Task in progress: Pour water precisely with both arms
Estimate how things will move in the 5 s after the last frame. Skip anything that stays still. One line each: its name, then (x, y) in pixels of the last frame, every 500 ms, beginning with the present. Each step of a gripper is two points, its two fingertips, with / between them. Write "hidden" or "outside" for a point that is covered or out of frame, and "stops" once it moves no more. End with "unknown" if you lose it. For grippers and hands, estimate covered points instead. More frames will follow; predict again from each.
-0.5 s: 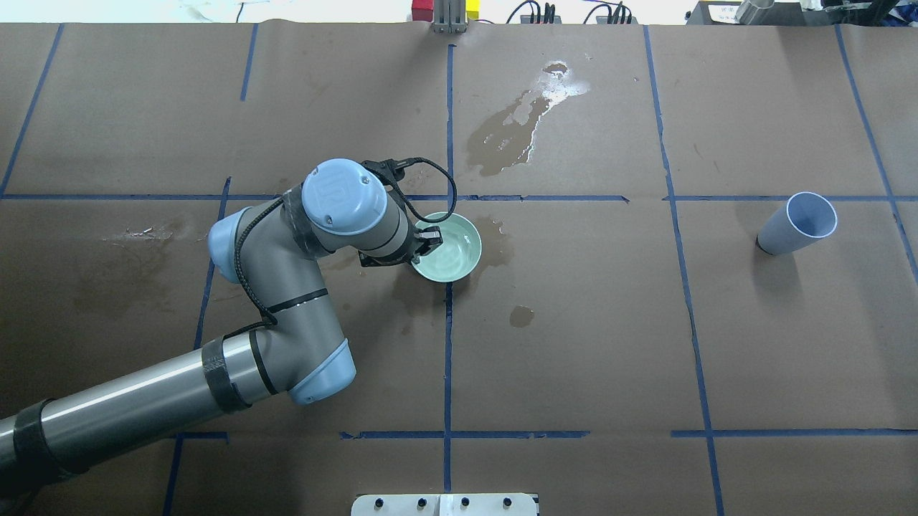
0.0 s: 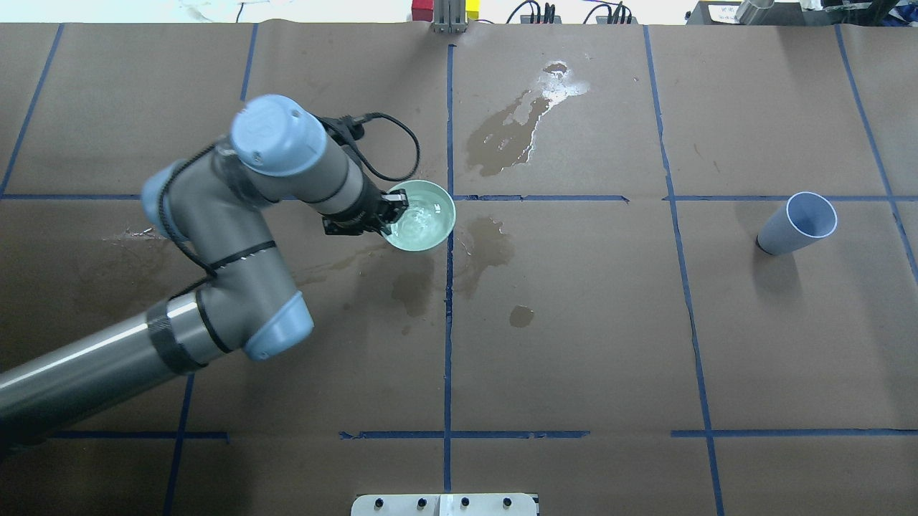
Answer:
pale green bowl: (417, 215) (281, 196) (145, 178) (27, 176) (0, 213) (13, 214) (49, 234) (86, 254) (92, 255) stops
robot's left gripper: (381, 230)/(382, 230) (279, 199)/(281, 199) (124, 169)/(125, 168) outside outside outside (42, 248)/(43, 248) (59, 259)/(60, 259) (64, 256)/(71, 255) (40, 248)/(80, 247) outside/(9, 217)

